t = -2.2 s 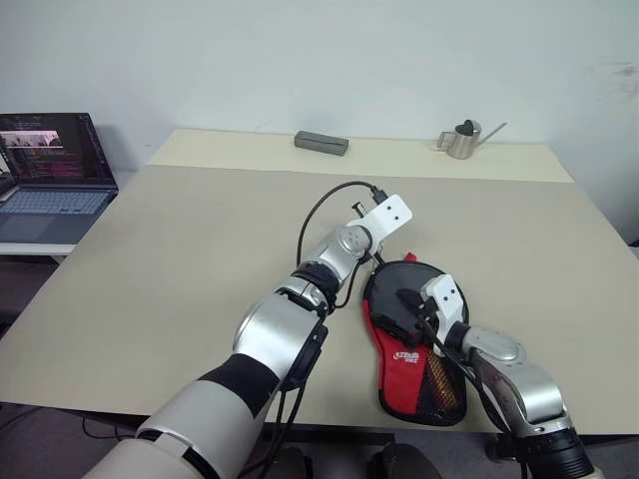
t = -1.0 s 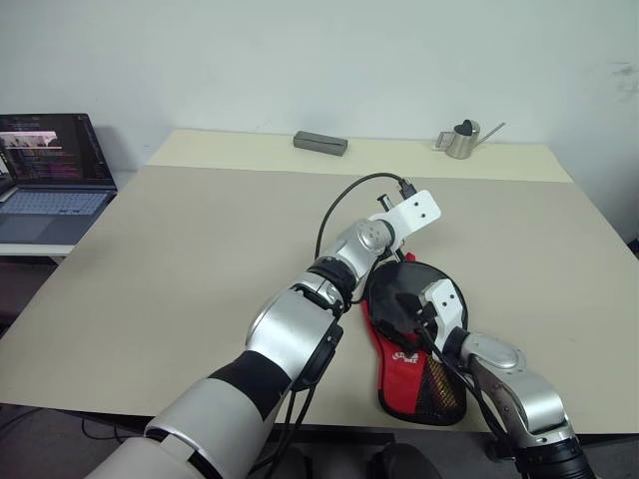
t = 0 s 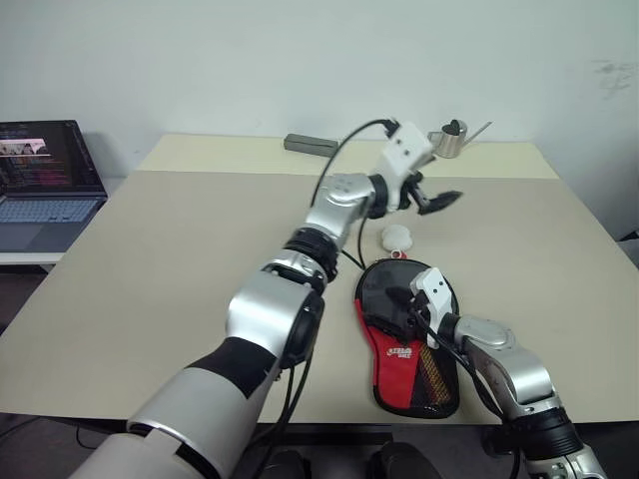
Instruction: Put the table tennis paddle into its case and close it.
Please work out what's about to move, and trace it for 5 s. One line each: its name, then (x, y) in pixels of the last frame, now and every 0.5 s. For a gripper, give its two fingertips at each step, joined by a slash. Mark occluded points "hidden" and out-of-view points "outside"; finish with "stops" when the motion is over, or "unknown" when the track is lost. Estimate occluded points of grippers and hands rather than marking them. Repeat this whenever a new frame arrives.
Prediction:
red and black paddle case: (409, 335) (416, 338) (422, 340) (420, 340) (420, 340) (421, 340) (425, 339) stops
white plush zipper charm: (396, 237) (405, 238) (413, 237) (411, 237) (411, 237) (412, 237) (415, 237) (416, 237) (416, 236) (416, 236) (424, 235)
left gripper: (436, 159)/(463, 194) (347, 193)/(371, 221) (318, 218)/(340, 243) (362, 237)/(381, 271) (409, 259)/(424, 299) (413, 284)/(426, 323) (415, 286)/(427, 324) stops
right gripper: (385, 290)/(363, 317) (401, 293)/(380, 320) (427, 302)/(407, 326) (449, 286)/(430, 315) (471, 267)/(451, 295) (479, 232)/(454, 254) (454, 195)/(428, 206) (421, 221)/(413, 226) (410, 229)/(402, 234) (410, 232)/(405, 237) (420, 231)/(416, 237)

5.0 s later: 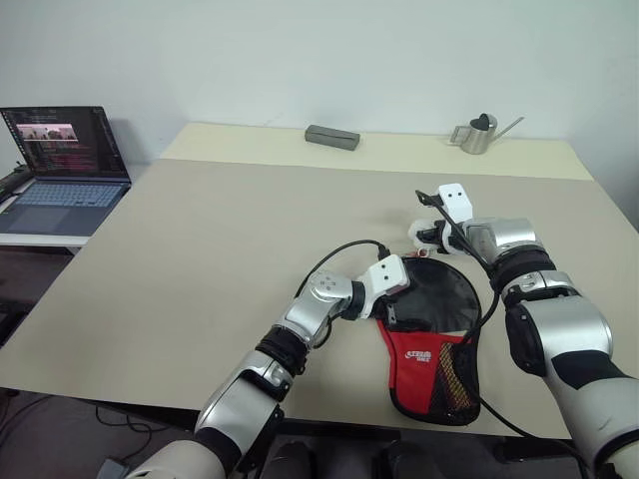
red and black paddle case: (429, 339) (431, 339) (432, 339) (433, 340) (434, 341) (438, 343) (444, 348) (451, 356) (457, 364) (460, 367) (460, 369)
white plush zipper charm: (424, 235) (440, 237) (458, 239) (485, 256) (510, 281) (525, 319) (536, 365) (538, 393) (541, 416) (545, 421) (548, 422)
left gripper: (418, 286)/(430, 324) (421, 287)/(433, 325) (422, 287)/(434, 326) (423, 288)/(435, 327) (424, 289)/(436, 329) (427, 291)/(438, 331) (432, 296)/(444, 336) (439, 303)/(451, 343) (446, 309)/(457, 350) stops
right gripper: (420, 231)/(416, 237) (436, 232)/(432, 238) (455, 235)/(450, 239) (482, 251)/(476, 256) (507, 276)/(501, 281) (522, 315)/(515, 319) (531, 361)/(524, 365) (534, 389)/(526, 394) (537, 412)/(530, 418) (542, 415)/(534, 423) (549, 413)/(536, 421)

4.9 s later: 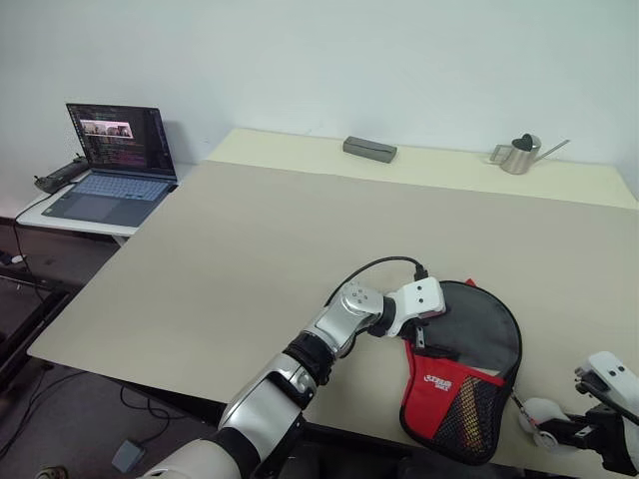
red and black paddle case: (461, 369) (457, 366) (457, 366) (455, 365) (446, 358) (444, 356) (440, 353) (426, 346) (418, 347) stops
white plush zipper charm: (548, 424) (547, 415) (547, 416) (545, 414) (538, 404) (537, 401) (532, 397) (519, 386) stops
left gripper: (449, 312)/(460, 354) (446, 310)/(457, 352) (446, 310)/(457, 352) (441, 308)/(452, 349) (410, 291)/(420, 329) (362, 262)/(370, 297) (347, 264)/(357, 298) (348, 265)/(358, 299) (349, 266)/(359, 301) (351, 269)/(361, 303) (377, 277)/(383, 314)
right gripper: (546, 418)/(536, 426) (562, 392)/(535, 402) (559, 380)/(532, 388) (557, 384)/(530, 391) (533, 344)/(510, 350) (493, 311)/(477, 316) (476, 299)/(467, 303) (461, 289)/(453, 293) (442, 280)/(434, 284) (432, 260)/(424, 264) (475, 296)/(460, 307)

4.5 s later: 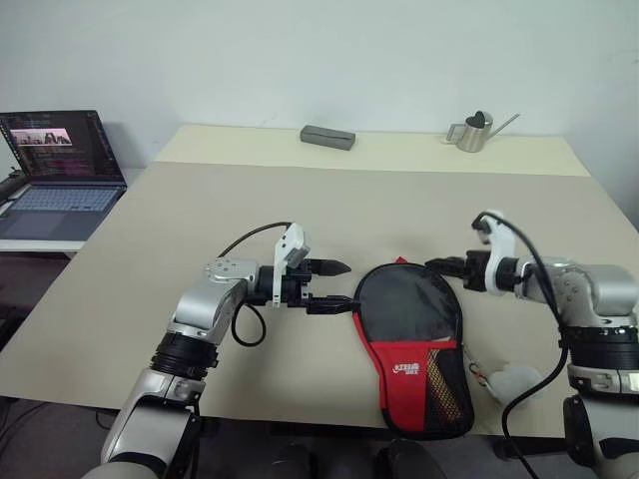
red and black paddle case: (413, 347) (418, 348) (422, 349) (425, 350) (425, 350) (425, 350) (427, 351) (430, 354) (430, 355) (432, 357) (435, 360)
white plush zipper charm: (515, 385) (519, 388) (522, 390) (525, 392) (525, 392) (526, 392) (529, 397) (532, 409) (524, 425) (536, 460) (523, 476)
left gripper: (351, 269)/(361, 303) (377, 277)/(383, 314) (402, 284)/(404, 325) (427, 292)/(424, 335) (434, 297)/(433, 340) (434, 298)/(433, 341) (434, 299)/(434, 343) (436, 302)/(436, 347) (436, 303)/(436, 348) (439, 306)/(439, 350) (442, 307)/(442, 352)
right gripper: (432, 260)/(424, 264) (475, 296)/(460, 307) (518, 332)/(496, 349) (558, 363)/(530, 385) (551, 364)/(520, 381) (540, 377)/(512, 390) (536, 385)/(517, 396) (537, 398)/(524, 408) (528, 412)/(516, 426) (543, 451)/(532, 463) (535, 472)/(524, 477)

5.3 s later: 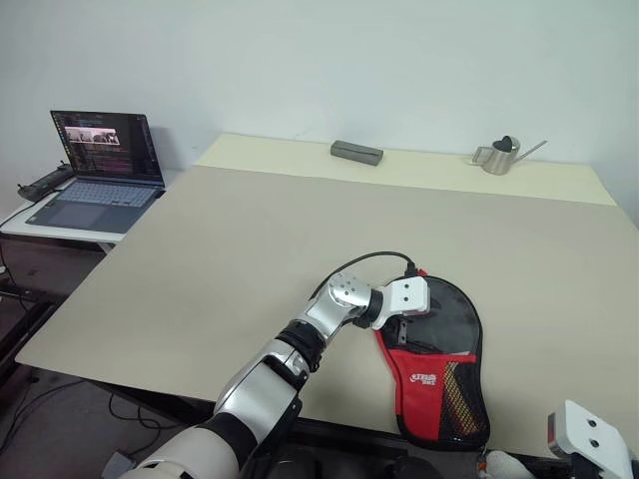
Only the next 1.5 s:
white plush zipper charm: (507, 472) hidden (475, 474) (472, 470)
left gripper: (442, 307)/(442, 352) (444, 307)/(446, 352) (428, 282)/(430, 330) (369, 254)/(379, 299)
right gripper: (520, 466)/(509, 477) (502, 406)/(495, 456) (488, 341)/(481, 394) (494, 280)/(480, 317)

